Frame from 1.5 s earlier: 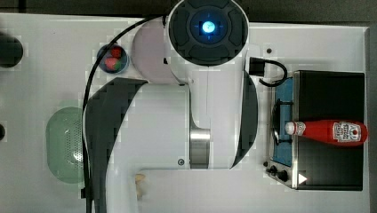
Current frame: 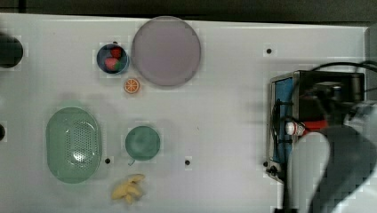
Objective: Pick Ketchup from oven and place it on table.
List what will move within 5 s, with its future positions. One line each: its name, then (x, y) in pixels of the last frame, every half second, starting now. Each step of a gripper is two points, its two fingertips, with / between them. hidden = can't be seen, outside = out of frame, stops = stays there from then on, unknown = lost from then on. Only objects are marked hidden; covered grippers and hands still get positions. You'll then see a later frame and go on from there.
red ketchup bottle: (329, 131) (329, 131) (330, 131) (316, 122) (293, 108) (259, 92) hidden hidden (206, 111) hidden hidden
gripper: (330, 136)/(325, 97) (359, 148)/(359, 114) (345, 141)/(346, 111) (343, 141)/(345, 118) (344, 125)/(344, 102) (268, 94)/(259, 71) (167, 97)/(152, 81) (196, 124)/(184, 108) (206, 124)/(196, 109) (211, 127)/(197, 107) (207, 99)/(188, 75)

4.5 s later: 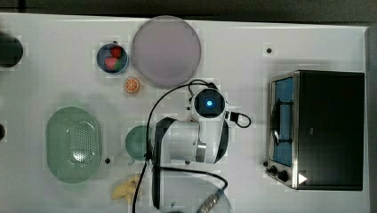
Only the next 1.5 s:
gripper: (211, 128)/(197, 108) (206, 100)/(188, 76) (208, 85)/(184, 54) (222, 111)/(197, 79)

